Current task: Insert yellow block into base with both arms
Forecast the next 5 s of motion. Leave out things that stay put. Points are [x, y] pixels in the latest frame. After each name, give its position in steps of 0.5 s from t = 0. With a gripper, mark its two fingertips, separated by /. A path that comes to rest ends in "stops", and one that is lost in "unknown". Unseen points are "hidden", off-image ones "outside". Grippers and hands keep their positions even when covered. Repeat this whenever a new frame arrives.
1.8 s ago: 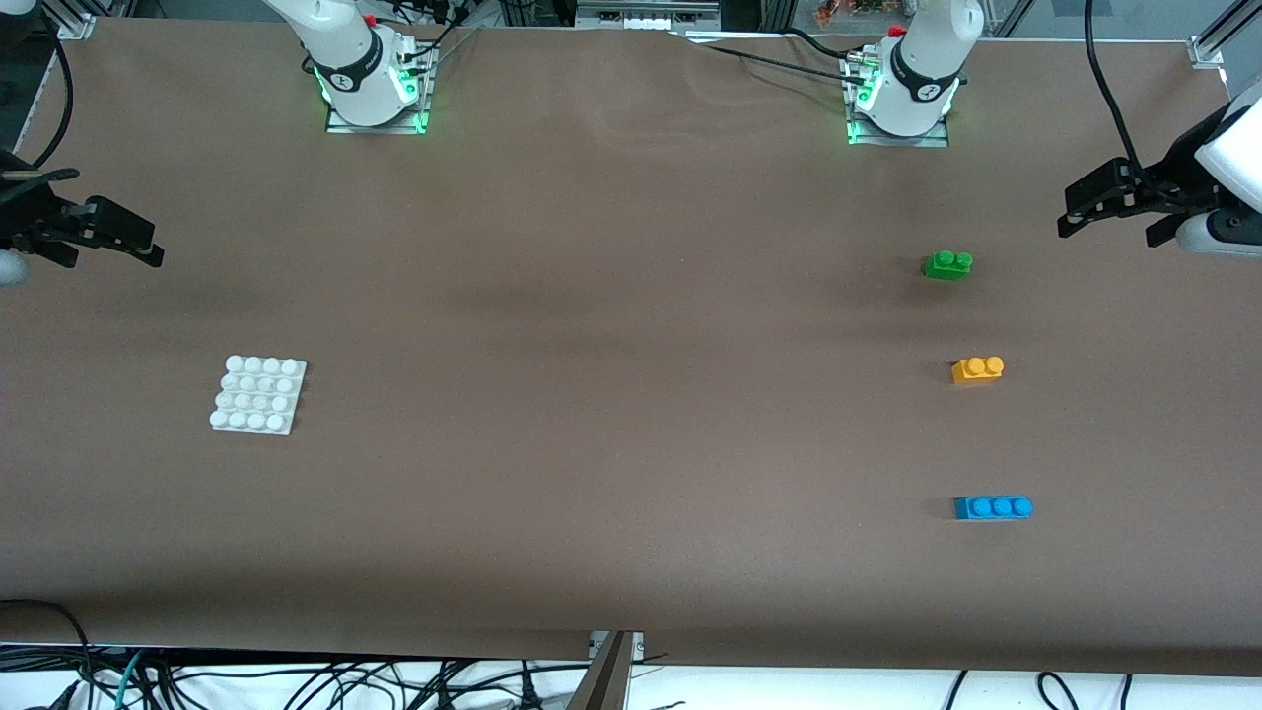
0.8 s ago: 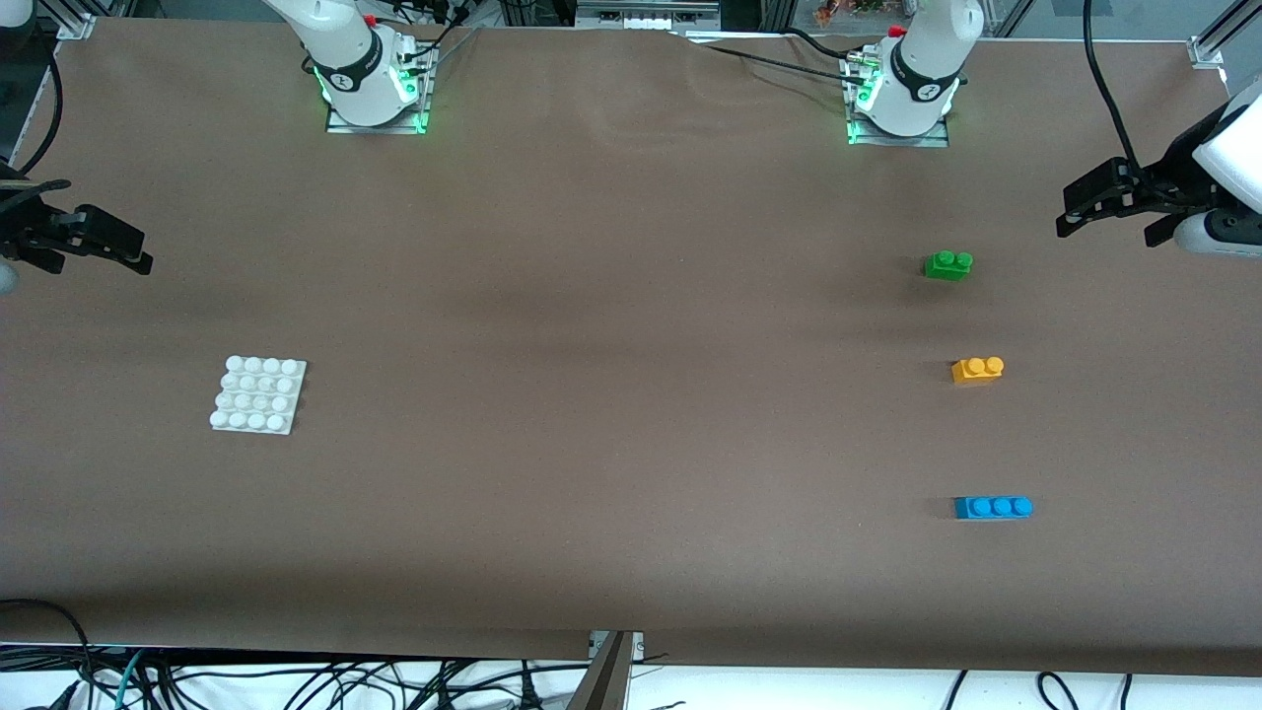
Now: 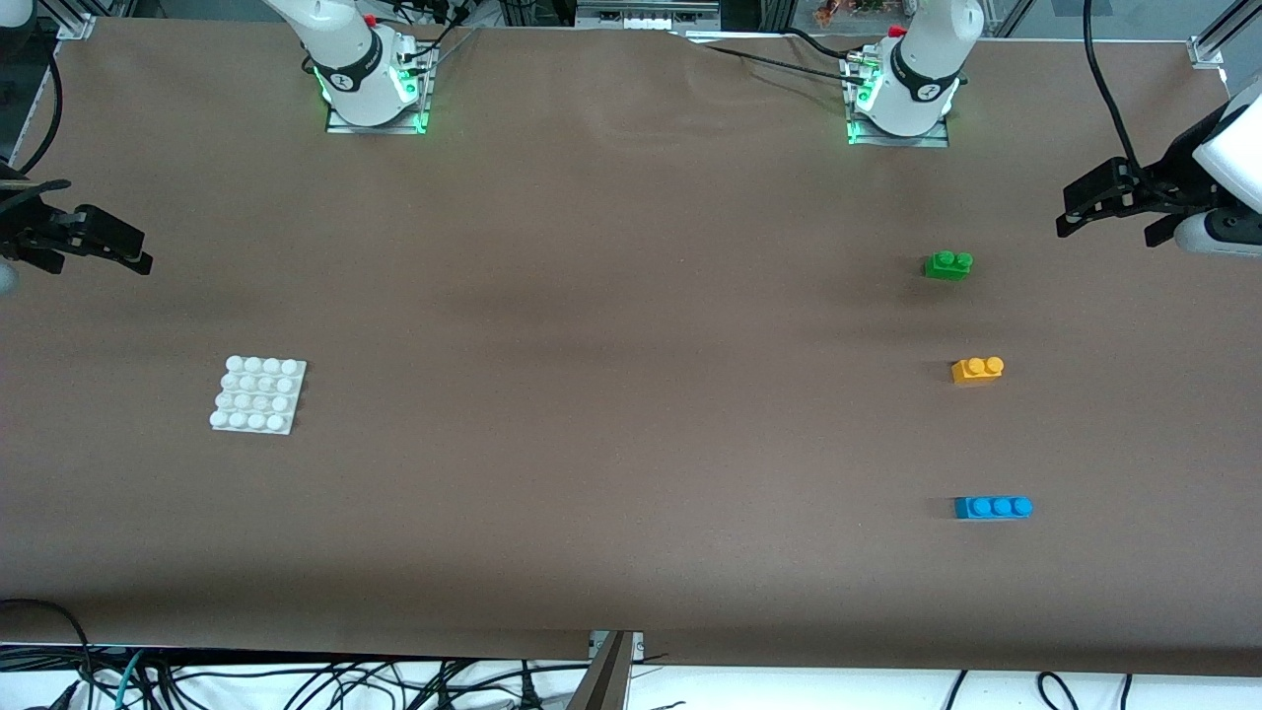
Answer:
white studded base: [258, 394] [258, 394] [258, 394] [258, 394] [258, 394] [258, 394] [258, 394] [258, 394] [258, 394] [258, 394] [287, 395]
robot's right gripper: [64, 266]/[144, 267] [64, 266]/[144, 267] [64, 266]/[144, 267] [64, 266]/[144, 267] [64, 266]/[145, 267] [83, 279]/[159, 281] [128, 329]/[198, 333] [164, 362]/[223, 368] [202, 379]/[257, 384] [217, 380]/[270, 386] [225, 388]/[276, 393]

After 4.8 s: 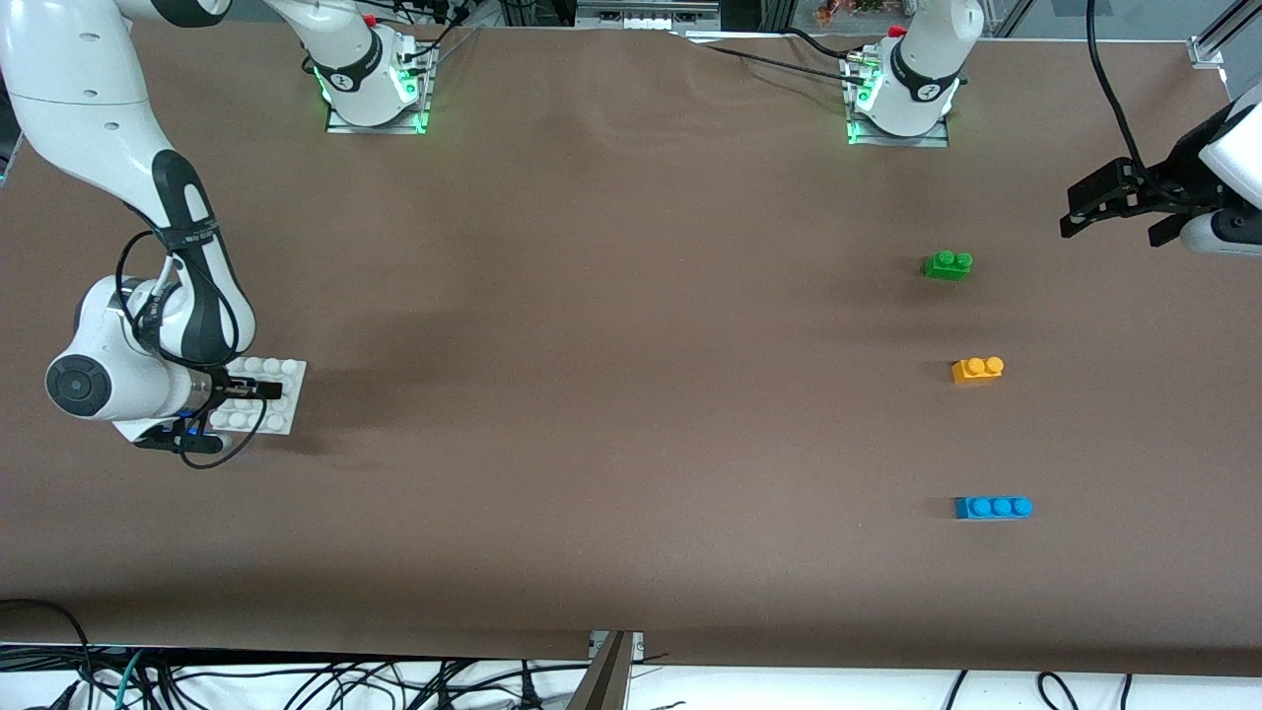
white studded base: [258, 394] [330, 395] [402, 396] [474, 395] [541, 380] [597, 364] [626, 352] stops
robot's right gripper: [221, 383]/[273, 388] [262, 400]/[313, 405] [355, 408]/[406, 409] [438, 393]/[489, 394] [508, 375]/[559, 377] [565, 361]/[615, 363] [600, 343]/[650, 341] [600, 351]/[652, 349] [547, 384]/[605, 379] [393, 432]/[458, 429] [227, 435]/[299, 445]

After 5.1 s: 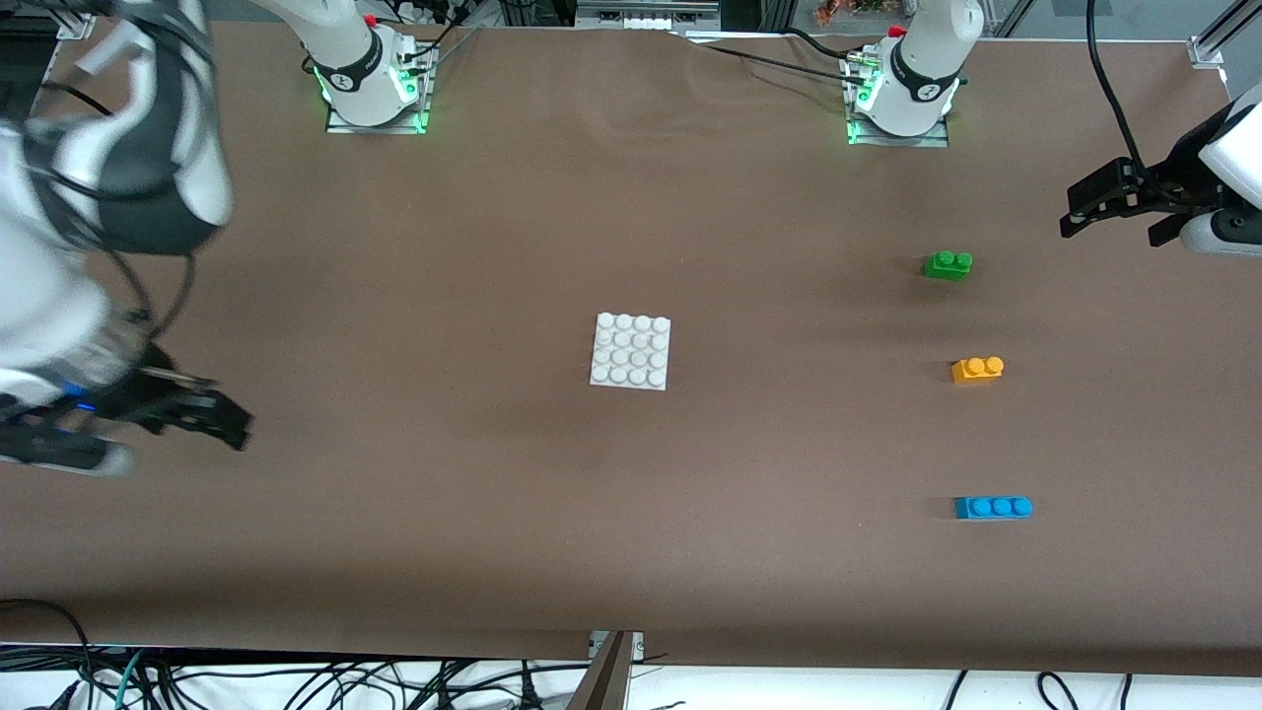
robot's left gripper: [1066, 229]/[1147, 236] [1066, 229]/[1147, 236] [1066, 229]/[1147, 236] [1066, 229]/[1147, 236] [1063, 228]/[1145, 236] [1063, 234]/[1144, 241] [1057, 241]/[1136, 248] [1058, 242]/[1138, 249] [1048, 252]/[1125, 258] [1001, 329]/[1068, 332] [997, 357]/[1059, 356]
robot's right gripper: [165, 426]/[239, 441] [39, 347]/[106, 366] [11, 306]/[89, 315] [46, 287]/[124, 292] [55, 288]/[133, 292] [63, 289]/[141, 292] stops

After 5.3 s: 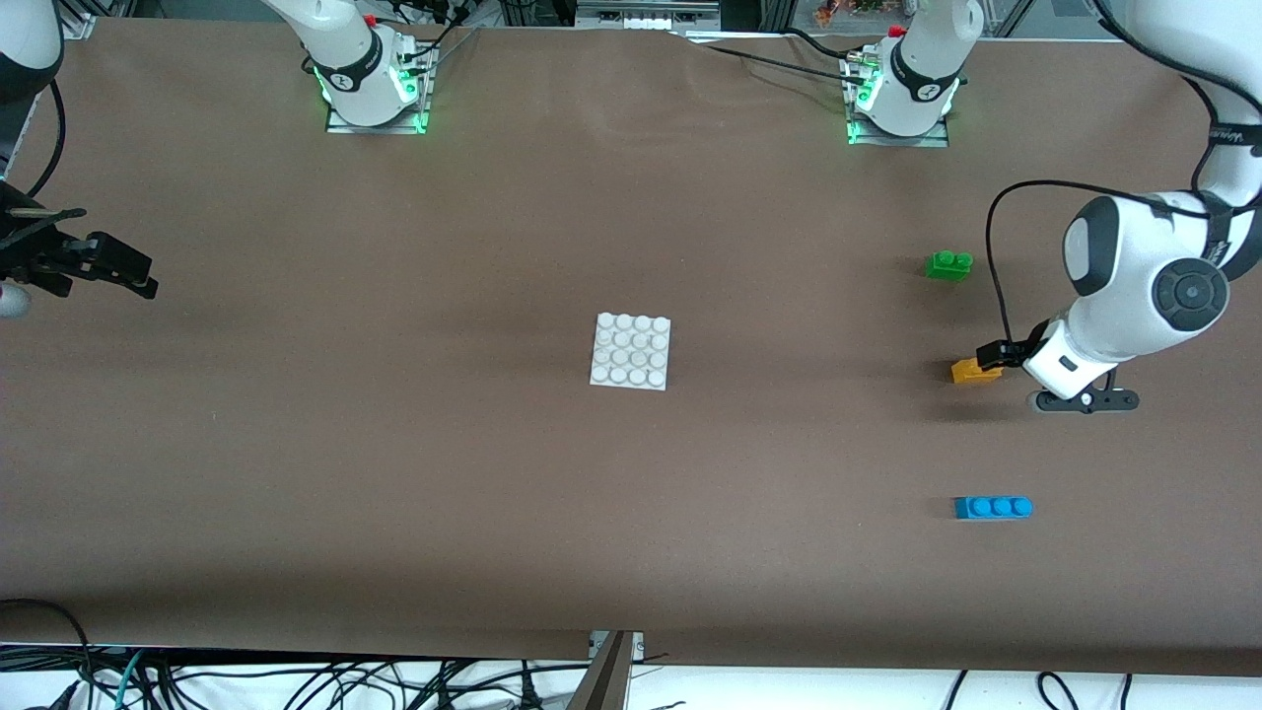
robot's left gripper: [985, 365]/[1043, 364] [964, 378]/[1018, 378] [963, 376]/[1015, 375] [961, 375]/[1013, 375] [963, 375]/[1010, 375] [966, 376]/[1004, 376] [968, 374]/[1008, 375] [919, 351]/[963, 358] [787, 321]/[830, 328] [678, 302]/[719, 307] [626, 318]/[666, 320]

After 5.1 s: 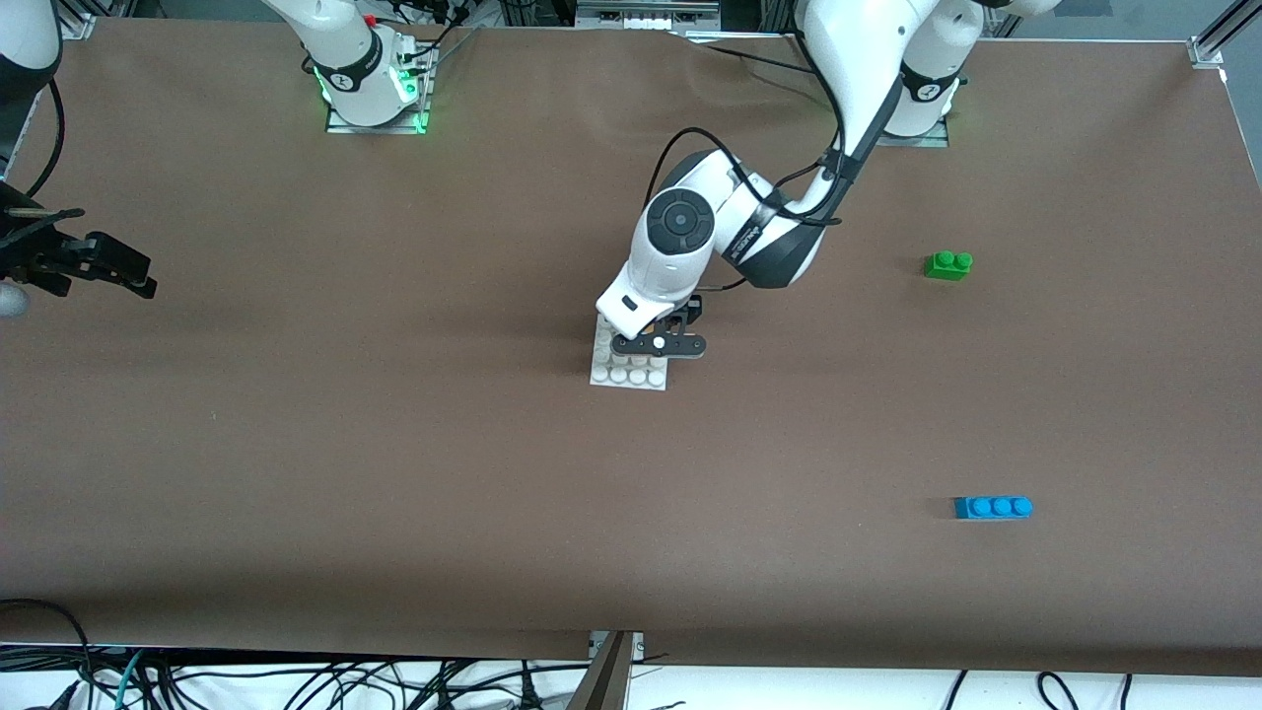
robot's left gripper: [624, 322]/[663, 323] [614, 322]/[652, 321] [615, 337]/[652, 335] [612, 337]/[649, 336] [614, 339]/[651, 337] [614, 339]/[651, 337] [607, 333]/[658, 331] [612, 325]/[668, 323] [623, 327]/[679, 323] [703, 337]/[765, 331] [865, 297]/[933, 294]

